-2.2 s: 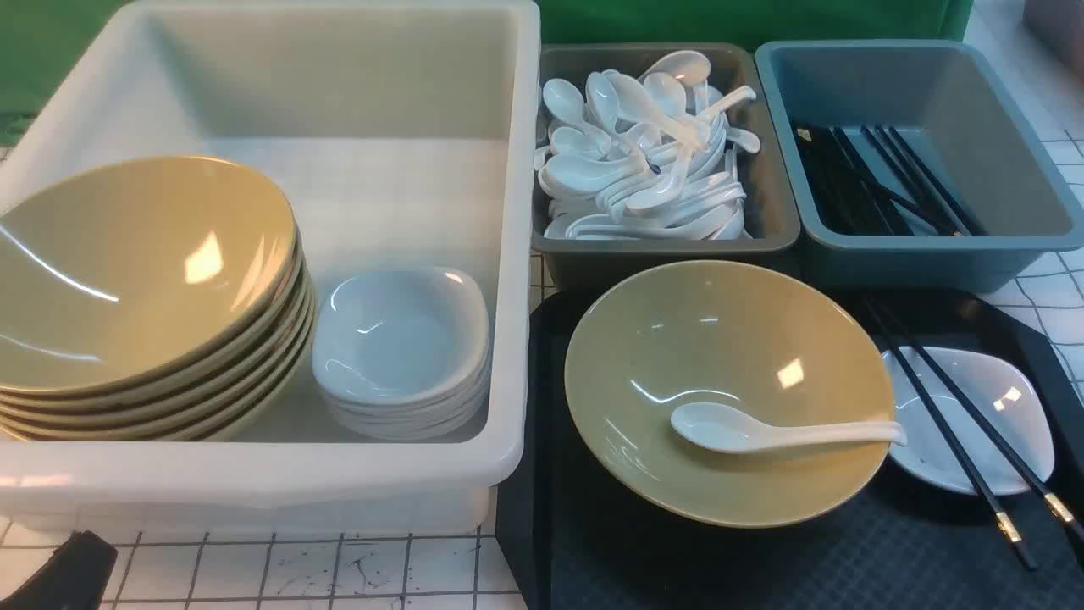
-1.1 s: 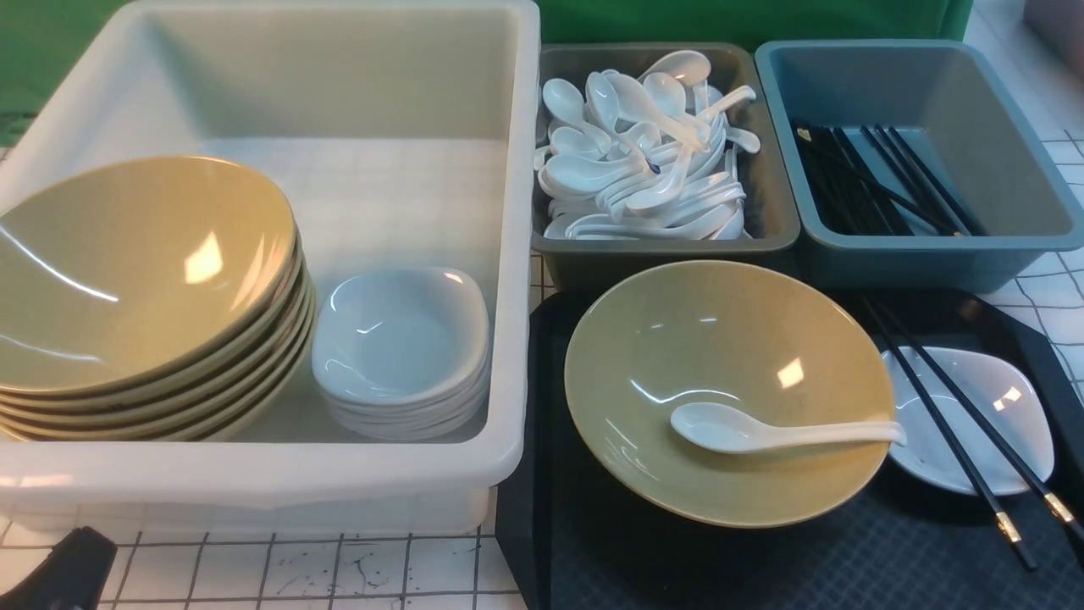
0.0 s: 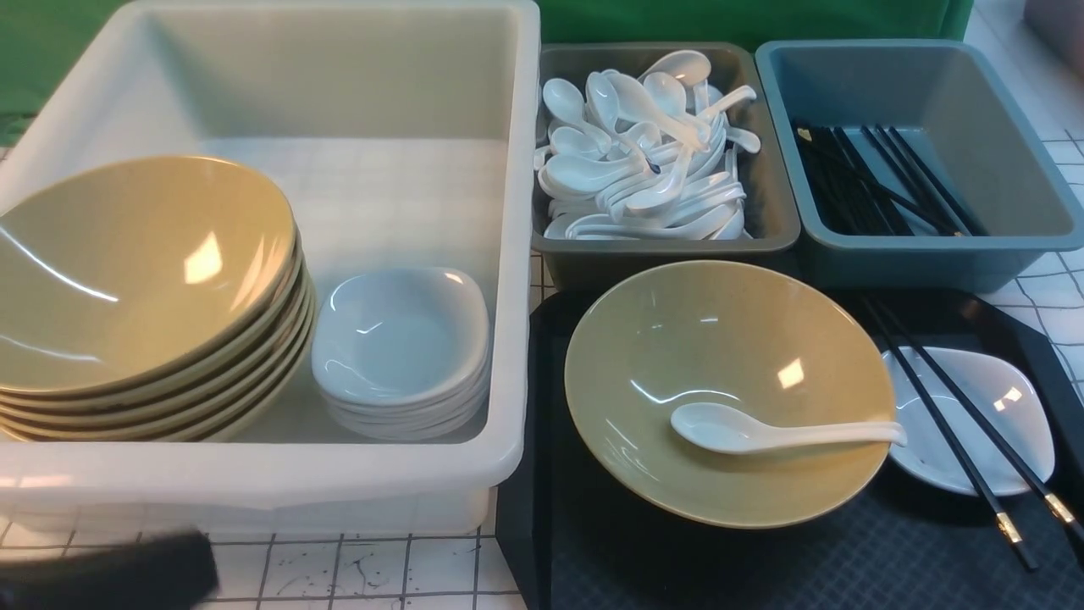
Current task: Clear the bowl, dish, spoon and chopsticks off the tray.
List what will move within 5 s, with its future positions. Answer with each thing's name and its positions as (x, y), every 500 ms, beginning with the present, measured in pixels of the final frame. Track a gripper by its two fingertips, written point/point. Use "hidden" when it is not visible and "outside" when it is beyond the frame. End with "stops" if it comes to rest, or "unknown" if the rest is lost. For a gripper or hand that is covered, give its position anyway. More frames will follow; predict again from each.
black chopstick: (950, 434) (950, 434) (950, 434) (950, 434) (950, 434) (955, 432) (977, 425) (995, 376) (980, 172) (926, 131) (877, 176)
black chopstick: (984, 424) (984, 424) (984, 424) (984, 424) (984, 424) (983, 424) (985, 422) (1000, 373) (987, 169) (937, 130) (890, 175)
robot's left gripper: (184, 555)/(184, 555) (257, 524)/(257, 524) (368, 478)/(368, 478) (391, 441)/(391, 441) (449, 375)/(449, 375) (450, 380)/(450, 380) (451, 390)/(451, 390) (451, 400)/(451, 400) (443, 237)/(443, 237) (448, 216)/(448, 216) (421, 153)/(421, 153)
robot's right gripper: outside outside (1021, 445)/(1036, 431) (1029, 390)/(1051, 382) (927, 407)/(995, 380) (918, 411)/(976, 384) (949, 419)/(959, 414) (1037, 437)/(1049, 431) (974, 97)/(986, 93) (887, 71)/(896, 71) (877, 101)/(929, 101)

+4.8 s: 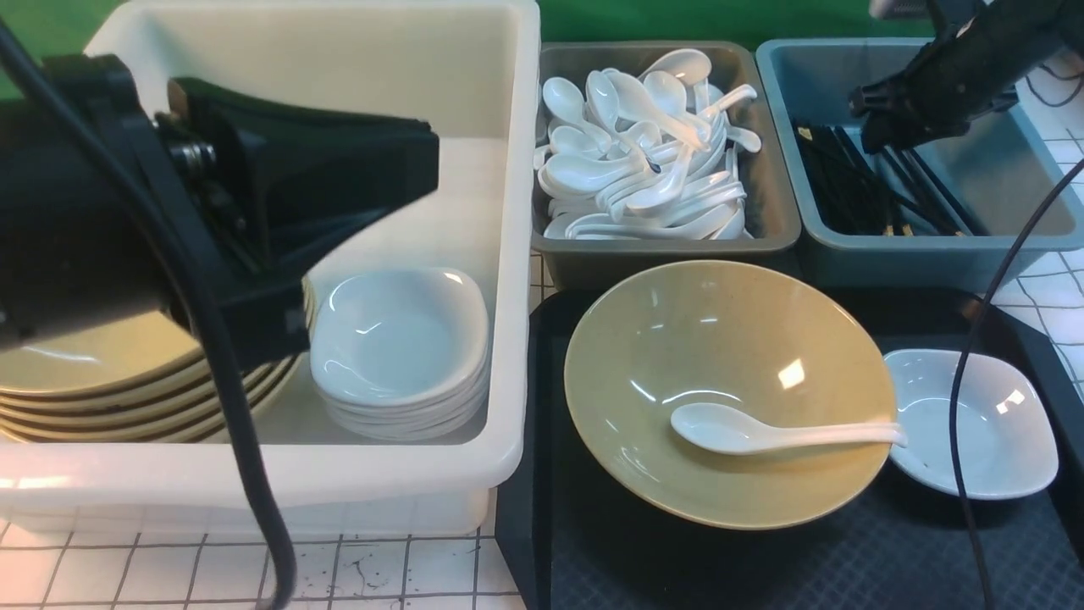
small white dish: (965, 424) (964, 423) (963, 422) (962, 422) (960, 422) (960, 422) (960, 422) (961, 420) (962, 408) (963, 397) (982, 411)
robot's left gripper: (423, 158)/(423, 158) (451, 243)/(451, 243) (443, 352)/(443, 352) (438, 382)/(439, 383) (438, 377)/(438, 377) (440, 376)/(440, 376) (440, 376)/(440, 377) (440, 377)/(440, 377) (442, 378)/(442, 378) (445, 388)/(445, 389) (446, 392)/(446, 393)
robot's right gripper: (875, 116)/(903, 116) (884, 30)/(917, 25) (783, 277)/(806, 248) (929, 373)/(972, 320) (1043, 422)/outside (983, 451)/(1038, 437) (942, 427)/(971, 377) (920, 448)/(949, 400) (916, 450)/(945, 402) (907, 422)/(932, 383) (928, 420)/(938, 402)

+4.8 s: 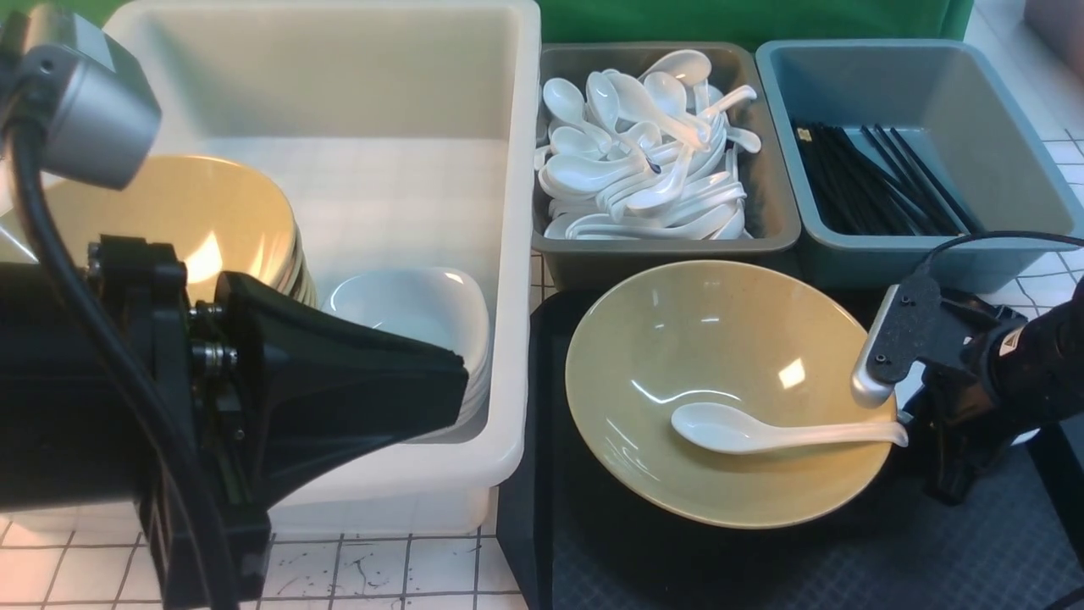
small white dish: (962, 386) (1013, 447) (1006, 254) (771, 263) (536, 271) (397, 285) (401, 303) (399, 307) stops
robot's left gripper: (446, 392)/(446, 393) (445, 384)/(445, 384) (375, 319)/(375, 319) (43, 313)/(43, 313) outside outside outside outside outside outside outside
robot's right gripper: (911, 409)/(922, 387) (995, 440)/(1000, 434) (997, 245)/(1003, 238) (435, 250)/(437, 240) (360, 283)/(362, 274) (370, 314)/(372, 306) (383, 322)/(385, 313) (406, 334)/(414, 307) (374, 264)/(403, 186) (384, 215)/(387, 210) (358, 286)/(361, 284)

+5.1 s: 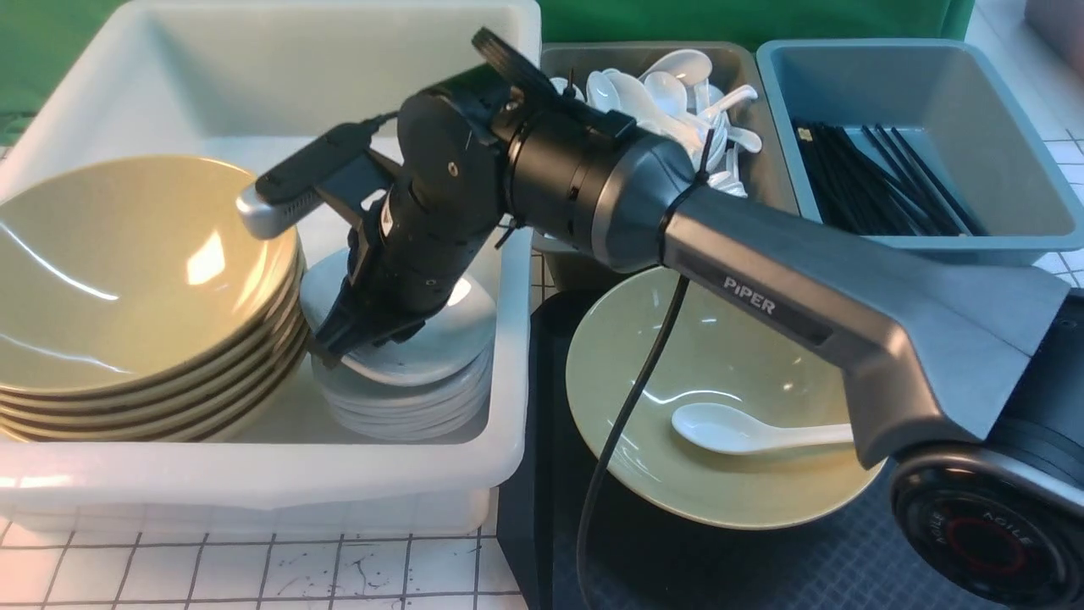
white soup spoon: (783, 430) (783, 430) (783, 430) (783, 430) (783, 430) (783, 430) (786, 414) (789, 393) (705, 115) (653, 100) (633, 116)
robot's left gripper: outside outside outside (121, 441)/(122, 442) (155, 494)/(155, 494) (183, 559)/(183, 559) (187, 599)/(187, 600) (177, 575)/(177, 576) (70, 258)/(70, 259) (85, 294)/(85, 294) (136, 296)/(136, 296)
robot's right gripper: (357, 295)/(359, 293) (386, 293)/(388, 291) (432, 162)/(435, 159) (768, 163)/(773, 158) (879, 343)/(897, 325) (775, 383)/(805, 323) (782, 425)/(803, 370) (795, 387)/(801, 373) (717, 65)/(732, 58) (656, 69)/(678, 64) (697, 86)/(745, 68)

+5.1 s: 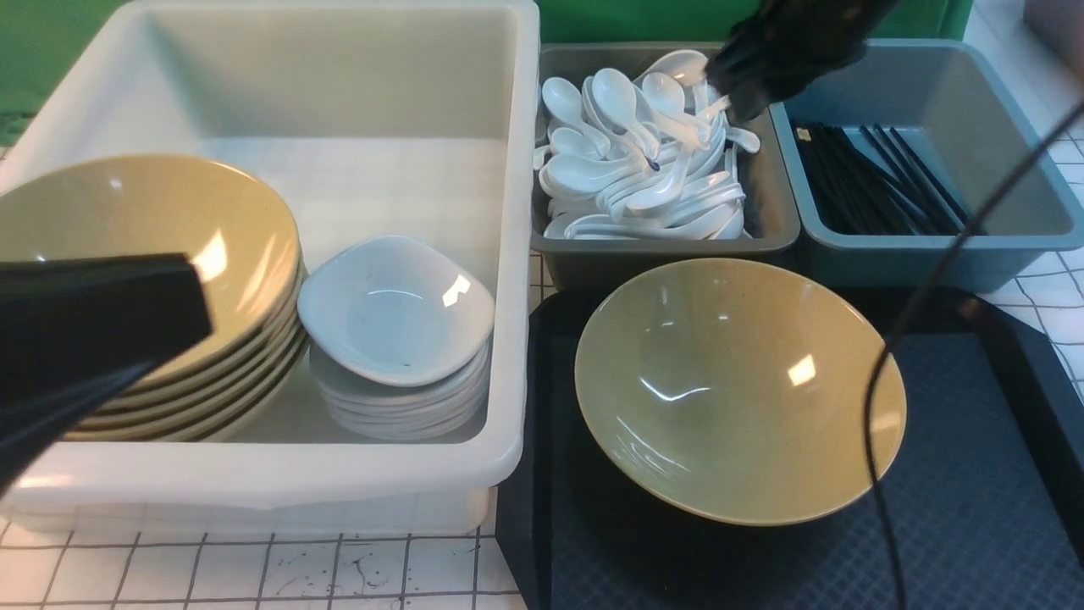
large tan bowl: (740, 391) (740, 391) (740, 391) (740, 391) (679, 342) (577, 260) (474, 177) (151, 172) (25, 184) (80, 203) (112, 246)
robot's left gripper: (187, 294)/(187, 294) (428, 304)/(428, 305) (735, 448)/(735, 449) (770, 466)/(809, 547) (764, 477)/(772, 502) (882, 438)/(884, 441) (704, 270)/(706, 274) (214, 191)/(217, 194) (163, 192)/(166, 194) (233, 229)/(235, 232) (185, 205)/(257, 271)
robot's right gripper: (730, 64)/(764, 49) (1034, 40)/(1039, 37) outside outside outside outside outside outside outside outside outside

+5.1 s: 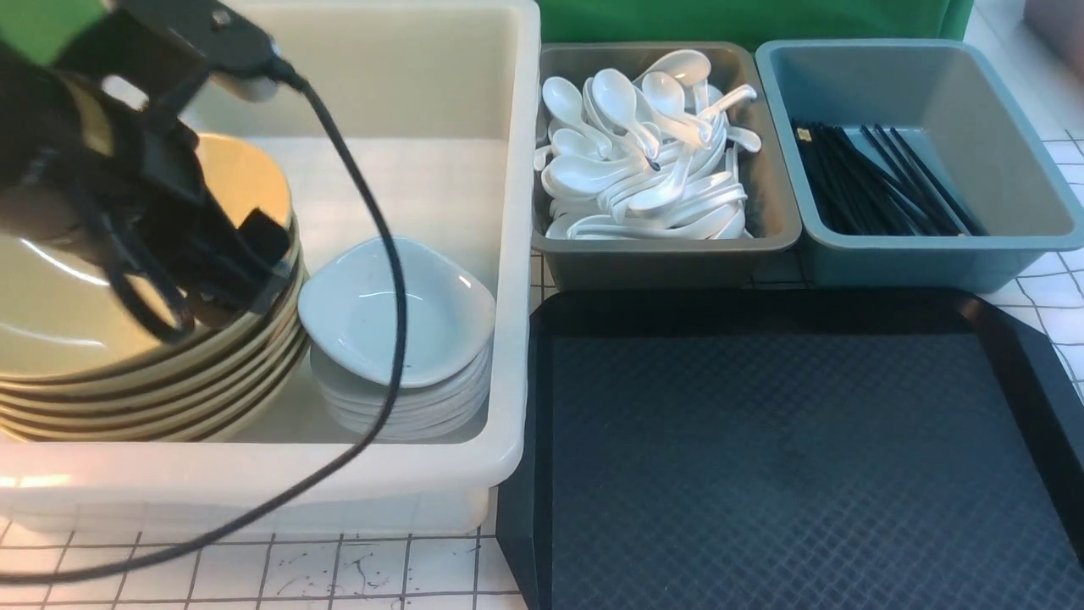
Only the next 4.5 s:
robot's left gripper: (181, 200)/(265, 270) (260, 181)/(260, 181) (181, 365)/(181, 365) (193, 434)/(193, 434) (272, 569)/(272, 569) outside outside outside outside (125, 485)/(126, 485)

